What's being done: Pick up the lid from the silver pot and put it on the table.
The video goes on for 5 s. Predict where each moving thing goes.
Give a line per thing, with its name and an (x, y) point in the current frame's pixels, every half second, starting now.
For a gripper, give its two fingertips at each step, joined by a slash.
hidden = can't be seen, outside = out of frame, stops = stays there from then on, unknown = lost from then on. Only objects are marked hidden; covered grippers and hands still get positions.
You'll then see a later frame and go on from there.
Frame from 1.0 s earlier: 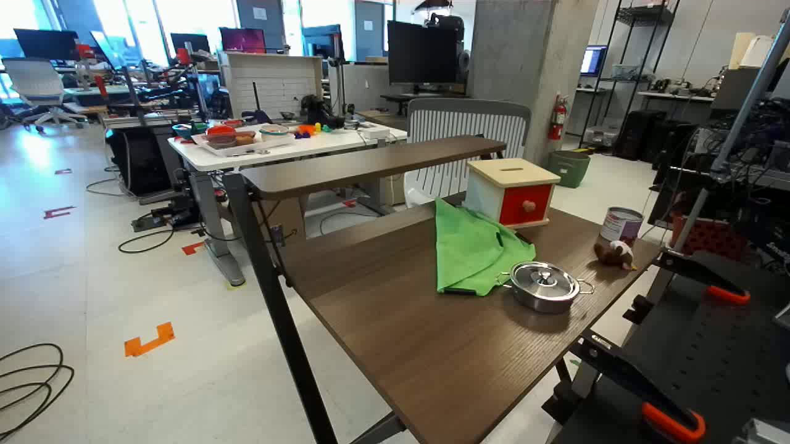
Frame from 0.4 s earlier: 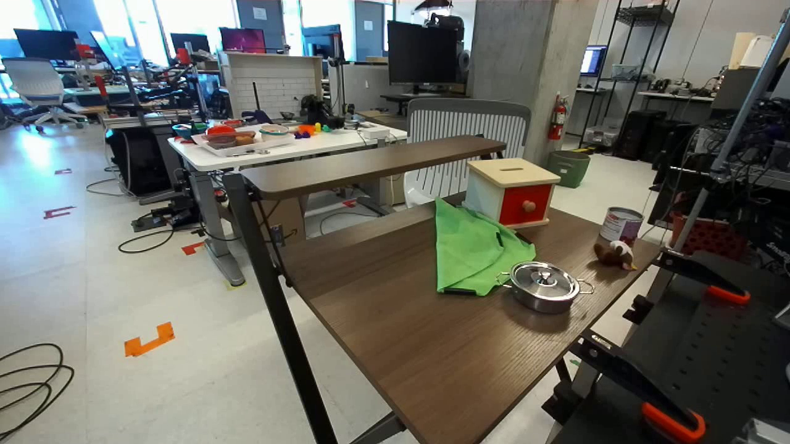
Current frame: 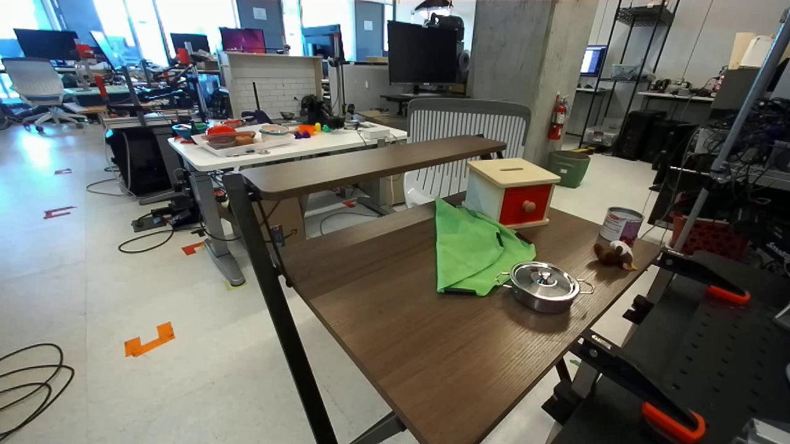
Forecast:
silver pot lid: (544, 279) (544, 279) (544, 279) (544, 279) (544, 279) (544, 279) (545, 279) (546, 279) (538, 274) (520, 259) (477, 228)
gripper: outside (665, 61)/(640, 55) (630, 152)/(593, 158) (620, 210)/(578, 220) (624, 251)/(579, 264) (605, 257)/(558, 269) (583, 260)/(536, 271) (568, 272)/(530, 283) (546, 273)/(534, 277) (534, 266)/(524, 269) (481, 215)/(470, 218)

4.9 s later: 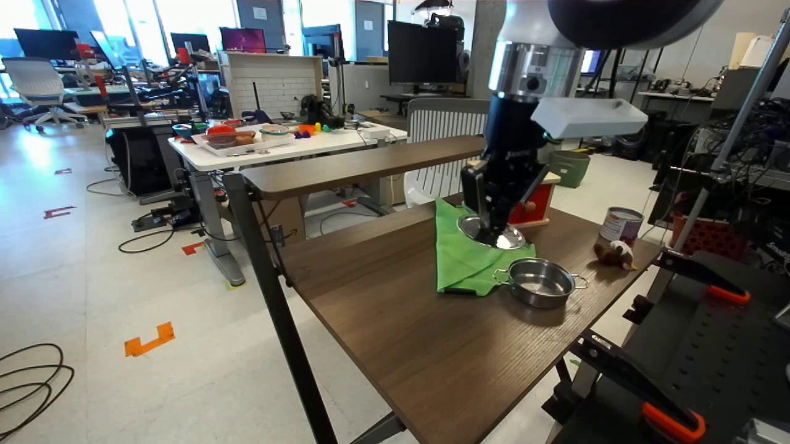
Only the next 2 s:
silver pot lid: (491, 232) (437, 221) (402, 282) (386, 290) (377, 295)
gripper: (497, 228)/(486, 231) (445, 217)/(434, 220) (411, 275)/(401, 281) (392, 284)/(377, 293) (393, 258)/(352, 280)

